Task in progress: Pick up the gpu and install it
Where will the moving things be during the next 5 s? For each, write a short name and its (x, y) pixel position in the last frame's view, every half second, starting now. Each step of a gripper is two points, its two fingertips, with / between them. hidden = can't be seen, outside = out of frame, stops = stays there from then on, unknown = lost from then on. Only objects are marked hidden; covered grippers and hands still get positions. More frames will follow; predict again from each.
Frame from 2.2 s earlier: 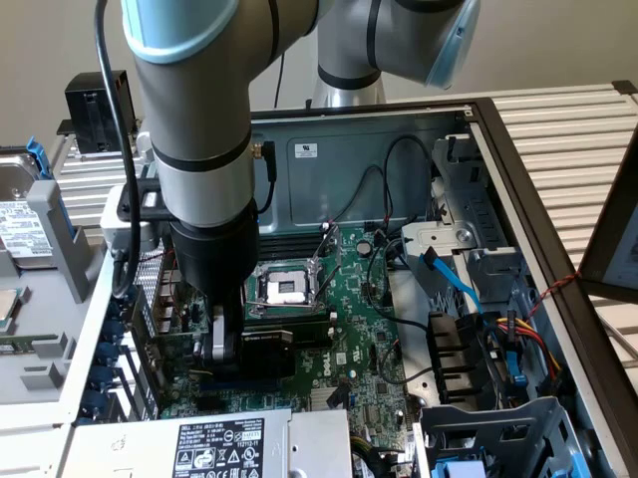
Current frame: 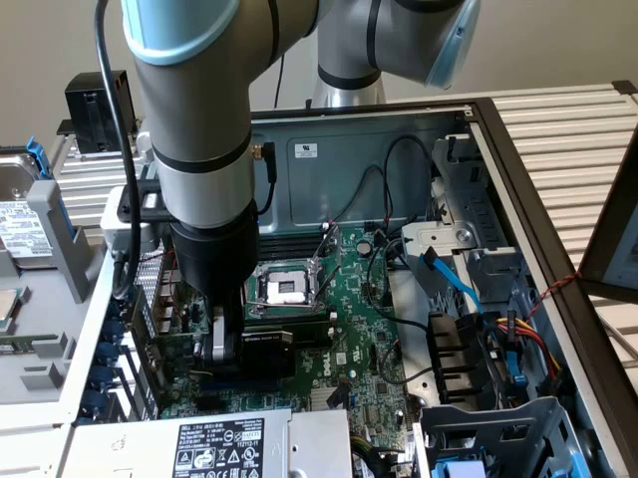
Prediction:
gripper: (251, 380)/(248, 396) (251, 380)/(248, 396) (251, 381)/(248, 397) (251, 381)/(248, 397) (251, 381)/(248, 397) (251, 379)/(248, 399) (251, 371)/(246, 400) (247, 352)/(241, 381) (242, 332)/(236, 360) (239, 320)/(234, 348) (239, 320)/(233, 348)

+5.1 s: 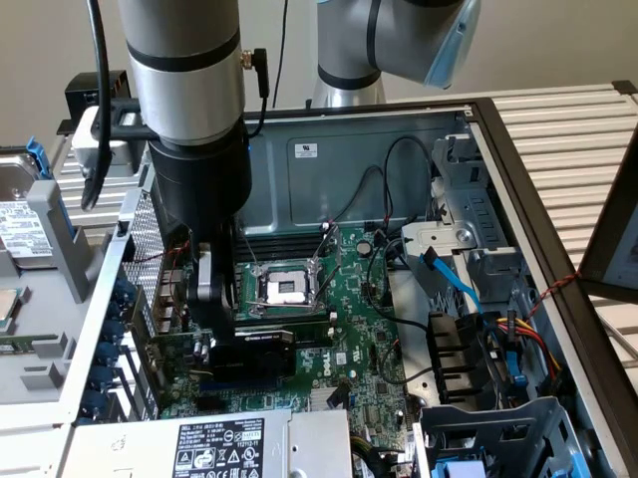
gripper: (239, 320)/(233, 348) (239, 320)/(233, 348) (239, 323)/(234, 346) (237, 332)/(236, 337) (236, 335)/(236, 335) (234, 337)/(234, 337) (225, 339)/(225, 339) (219, 343)/(219, 344) (221, 344)/(221, 345) stops

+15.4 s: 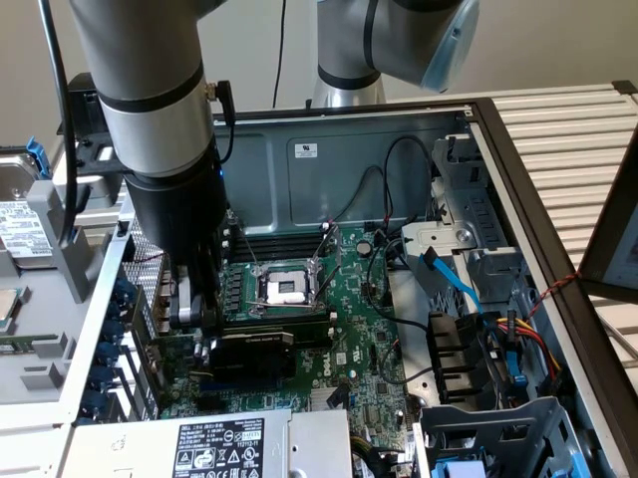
gripper: (222, 352)/(222, 353) (221, 352)/(221, 353) (220, 352)/(220, 352) (218, 352)/(218, 352) (216, 352)/(216, 352) (213, 348)/(213, 348) (213, 342)/(213, 342) (225, 343)/(225, 343) (237, 340)/(237, 341) (250, 339)/(250, 339) (249, 341)/(249, 342)

